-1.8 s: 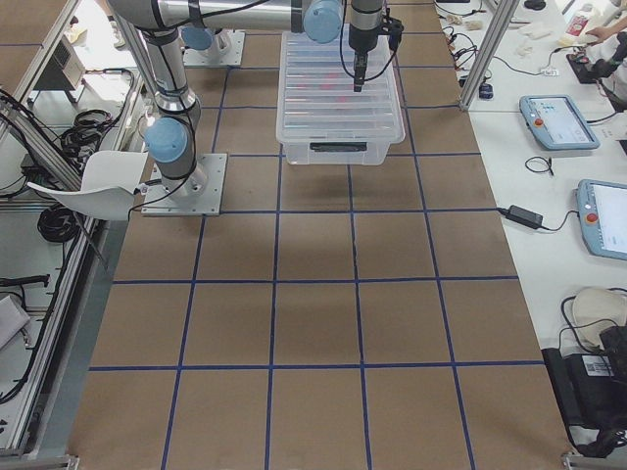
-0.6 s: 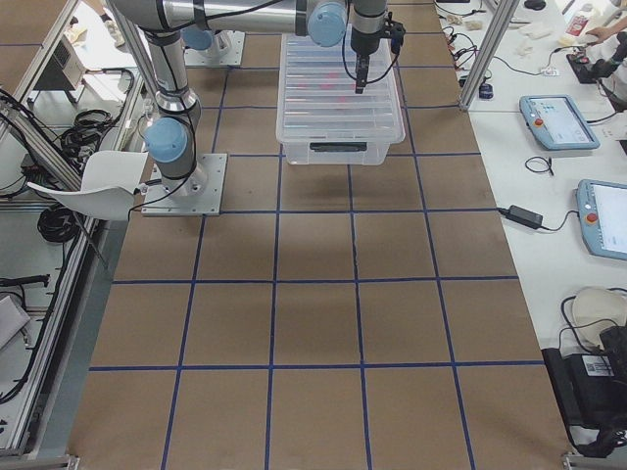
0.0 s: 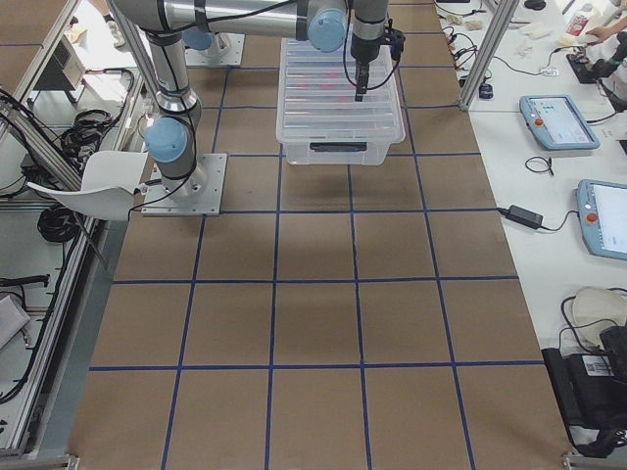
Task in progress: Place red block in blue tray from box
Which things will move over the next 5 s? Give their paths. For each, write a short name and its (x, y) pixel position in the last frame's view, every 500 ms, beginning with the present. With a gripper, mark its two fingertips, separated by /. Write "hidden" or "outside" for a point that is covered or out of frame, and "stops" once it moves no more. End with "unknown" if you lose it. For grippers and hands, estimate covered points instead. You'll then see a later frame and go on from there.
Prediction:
clear plastic box lid: (338, 80) (338, 80) (338, 80) (338, 80) (338, 80) (338, 80) (338, 84) (338, 89) (338, 94) (338, 99) (337, 104)
robot's right gripper: (358, 80)/(358, 101) (355, 100)/(356, 120) (352, 121)/(354, 142) (351, 131)/(353, 152) (347, 135)/(349, 156) (348, 138)/(350, 159) (348, 144)/(351, 165) (347, 148)/(351, 170) (347, 154)/(351, 177) (345, 162)/(350, 185) (344, 168)/(349, 192)

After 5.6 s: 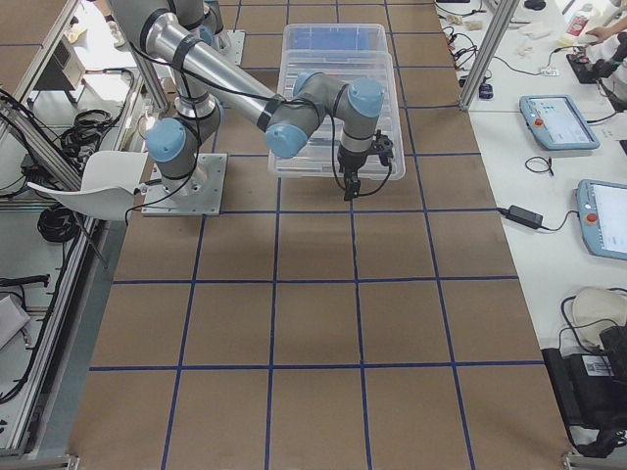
robot's left gripper: outside outside outside (335, 4)/(335, 16) (336, 27)/(338, 40) (336, 45)/(337, 59) (333, 55)/(333, 68) (329, 59)/(332, 72) (327, 61)/(336, 75) (328, 67)/(341, 78) (326, 70)/(339, 80)
robot's right gripper: (343, 176)/(348, 200) (343, 178)/(349, 202) (343, 182)/(348, 206) (341, 187)/(347, 212) (345, 181)/(351, 205) (357, 155)/(363, 178) (354, 122)/(357, 143) (353, 114)/(356, 135) (352, 113)/(356, 134) (348, 97)/(350, 119) (341, 75)/(342, 95)

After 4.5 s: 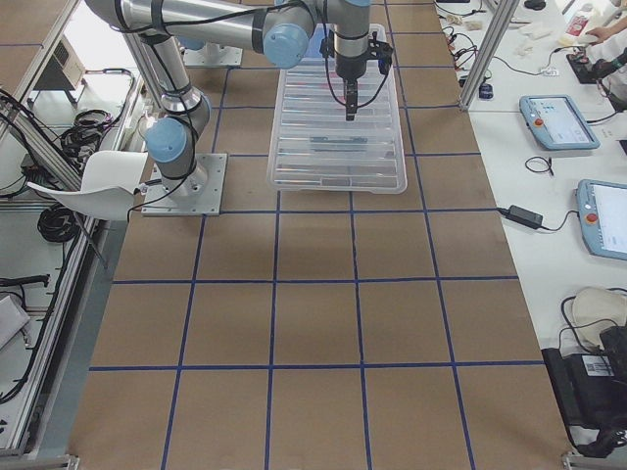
robot's left gripper: (328, 66)/(341, 77) (326, 70)/(339, 80) (324, 73)/(336, 83) (328, 78)/(333, 82) (330, 76)/(335, 80) (335, 65)/(339, 68) (330, 40)/(334, 44) (326, 14)/(328, 18) (330, 5)/(331, 9) (330, 27)/(330, 30) (330, 34)/(330, 38)
robot's right gripper: (349, 99)/(350, 120) (342, 76)/(343, 97) (332, 67)/(332, 88) (332, 68)/(332, 88) (332, 68)/(332, 89) (331, 68)/(332, 88) (331, 68)/(332, 88) (331, 68)/(332, 88) (331, 70)/(331, 90) (330, 74)/(330, 95) (333, 77)/(333, 97)

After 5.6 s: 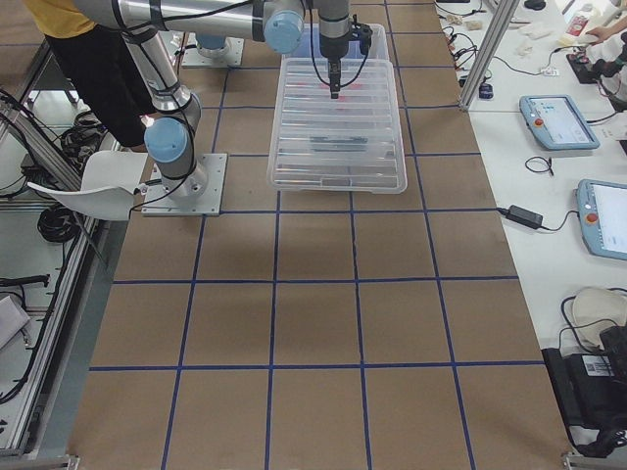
clear plastic box lid: (337, 121) (337, 121) (337, 121) (337, 121) (337, 121) (337, 121) (338, 119) (340, 116) (341, 113) (340, 109) (340, 106)
robot's left gripper: (337, 9)/(338, 21) outside outside stops
robot's right gripper: (334, 78)/(335, 98) (335, 77)/(335, 97) (335, 78)/(336, 98) (340, 108)/(342, 130) (331, 164)/(335, 190) (329, 202)/(334, 229) (326, 202)/(327, 230) (327, 196)/(328, 224) (332, 185)/(332, 212) (337, 169)/(336, 194) (336, 157)/(335, 181)

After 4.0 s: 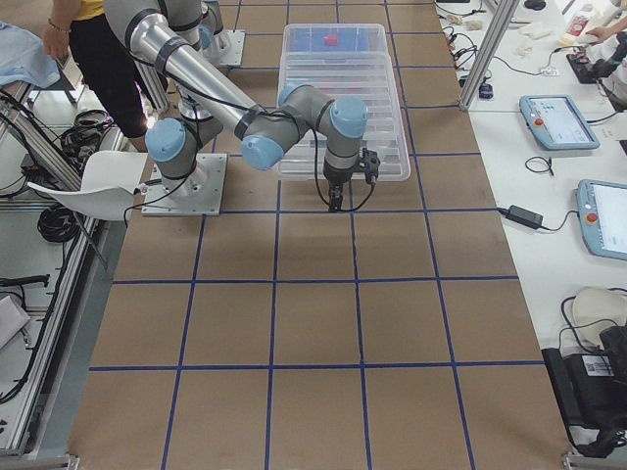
clear plastic box lid: (341, 113) (340, 109) (340, 106) (339, 102) (339, 102) (339, 101) (339, 97) (339, 92) (339, 87) stops
robot's right gripper: (333, 184)/(333, 210) (337, 168)/(336, 193) (336, 157)/(335, 181) (336, 161)/(338, 184) (335, 173)/(339, 196) (336, 173)/(337, 196) (337, 166)/(338, 190) (338, 159)/(338, 183) (340, 153)/(339, 177) (340, 149)/(339, 174) (338, 147)/(337, 172)

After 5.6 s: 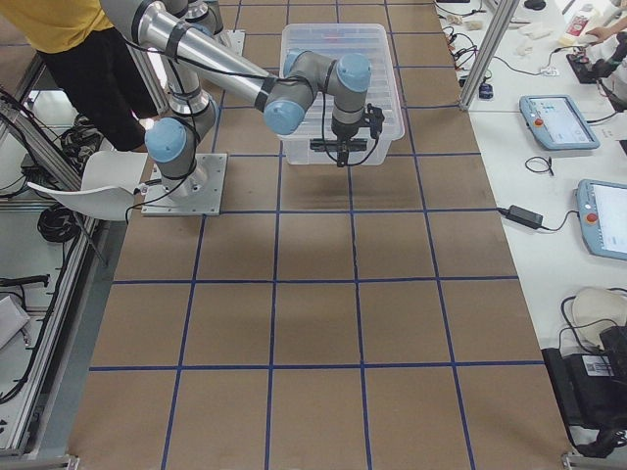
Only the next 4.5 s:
robot's right gripper: (341, 141)/(340, 166) (347, 133)/(347, 157) (344, 93)/(345, 117) (330, 63)/(330, 85) (331, 58)/(331, 80) (336, 65)/(337, 86) (336, 66)/(337, 86) (336, 67)/(337, 87) (336, 70)/(339, 90) (341, 88)/(343, 110)

